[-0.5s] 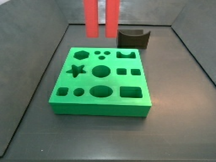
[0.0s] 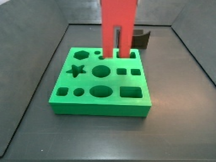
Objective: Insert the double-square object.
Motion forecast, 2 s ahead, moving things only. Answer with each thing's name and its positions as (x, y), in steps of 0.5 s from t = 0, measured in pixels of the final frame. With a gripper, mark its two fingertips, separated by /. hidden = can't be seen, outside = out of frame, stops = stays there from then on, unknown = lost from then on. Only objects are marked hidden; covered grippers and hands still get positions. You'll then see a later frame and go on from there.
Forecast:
red double-square peg: (118, 21) (125, 29) (133, 37) (134, 43) (131, 46)
robot gripper: (100, 7)/(138, 7) (108, 21)/(143, 21) (117, 31)/(151, 32) (118, 37)/(151, 38) (115, 40)/(147, 41)

